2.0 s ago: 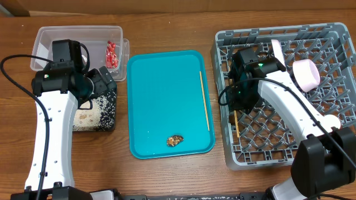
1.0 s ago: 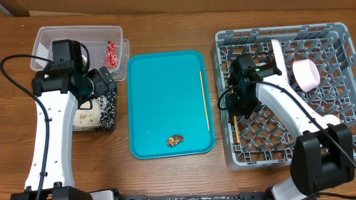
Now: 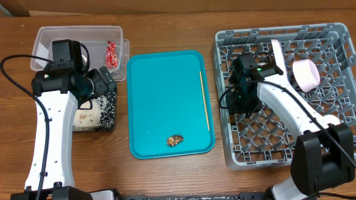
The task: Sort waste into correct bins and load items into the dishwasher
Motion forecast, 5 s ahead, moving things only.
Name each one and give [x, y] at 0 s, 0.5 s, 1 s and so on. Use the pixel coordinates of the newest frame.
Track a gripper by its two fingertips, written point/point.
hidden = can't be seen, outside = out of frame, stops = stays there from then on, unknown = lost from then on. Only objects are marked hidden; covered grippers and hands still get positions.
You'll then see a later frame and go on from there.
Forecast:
robot's right gripper: [229, 112]/[242, 110] [229, 111]/[246, 109] [230, 109]/[237, 108] [233, 109]/[234, 109] [233, 111]/[233, 111] [227, 105]/[228, 105] [214, 111]/[214, 111] [213, 115]/[213, 115] [219, 118]/[219, 118] [224, 118]/[224, 118] [225, 120]/[225, 120]

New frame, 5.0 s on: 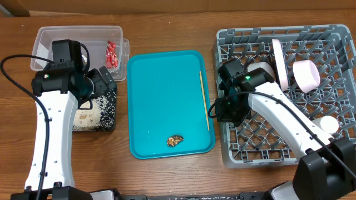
wooden chopstick: [204, 101] [204, 101] [204, 101] [204, 101] [204, 101] [204, 101] [204, 101] [204, 101] [196, 102] stops
robot's right gripper: [225, 120]/[225, 120] [225, 121]/[225, 121] [227, 123]/[227, 123] [226, 123]/[227, 123] [214, 103]/[226, 102] [195, 101]/[207, 98] [194, 109]/[205, 106] [195, 110]/[207, 107] [186, 114]/[198, 112] [187, 104]/[200, 103] [189, 105]/[201, 104]

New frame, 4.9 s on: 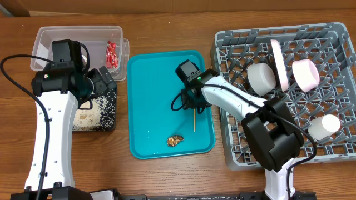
wooden chopstick: [194, 102] [194, 102] [194, 102] [194, 103] [193, 103] [193, 103] [193, 103] [192, 103] [193, 104] [196, 104] [213, 96]
robot's right gripper: [188, 104]/[200, 103] [192, 105]/[200, 104] [194, 105]/[198, 105] [194, 107]/[196, 106] [190, 108]/[197, 107] [181, 109]/[205, 107] [189, 109]/[195, 108] [192, 110]/[195, 110] [193, 111]/[195, 110] [197, 116]/[197, 116] [209, 104]/[209, 104]

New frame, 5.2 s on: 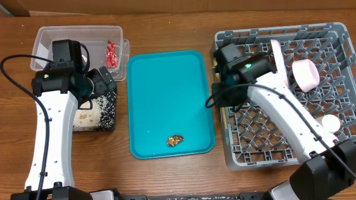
wooden chopstick: [220, 93] [233, 93] [233, 107] hidden hidden hidden hidden hidden hidden hidden hidden
robot's left gripper: [85, 98]/[110, 83] [85, 98]/[110, 83] [85, 98]/[110, 83] [85, 98]/[110, 83] [85, 98]/[110, 83] [85, 98]/[110, 83] [85, 98]/[110, 82] [85, 95]/[110, 79] [89, 99]/[115, 85] [133, 96]/[161, 97] [160, 106]/[186, 117]
robot's right gripper: [223, 102]/[223, 102] [235, 102]/[235, 102] [233, 114]/[234, 114] [230, 114]/[236, 114] [230, 116]/[239, 115] [229, 95]/[239, 95] [262, 73]/[289, 88] [270, 95]/[298, 108] [269, 101]/[298, 113] [269, 99]/[298, 111] [267, 92]/[295, 104]

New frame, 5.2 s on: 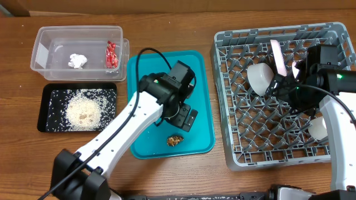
brown food scrap: [175, 141] [175, 141] [175, 141] [174, 140] [173, 140] [166, 126] [138, 106] [103, 100] [100, 106] [100, 106] [101, 113]
robot's left gripper: [162, 113]/[188, 125] [164, 115]/[190, 127] [166, 112]/[191, 124] [161, 126]/[185, 138] [163, 136]/[177, 144] [168, 136]/[171, 137] [137, 97]/[141, 97] [96, 95]/[99, 94] [100, 105]/[102, 104] [98, 106]/[103, 103] [97, 107]/[104, 103]

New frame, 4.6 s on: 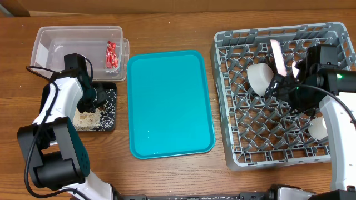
brown food scrap: [100, 106] [101, 113] stops
robot's left gripper: [98, 106]/[103, 103] [97, 109]/[105, 104] [98, 89]/[112, 83] [113, 104]/[140, 100] [105, 118]/[133, 112] [103, 117]/[132, 111] [91, 118]/[124, 115] [88, 125]/[122, 123] stops
robot's right gripper: [267, 92]/[295, 104] [267, 92]/[295, 104] [267, 92]/[295, 104] [268, 74]/[294, 85] [266, 71]/[293, 82] [268, 78]/[295, 89] [281, 81]/[312, 93] [276, 108]/[304, 121] [275, 112]/[303, 125] [268, 97]/[298, 101] [261, 109]/[292, 105]

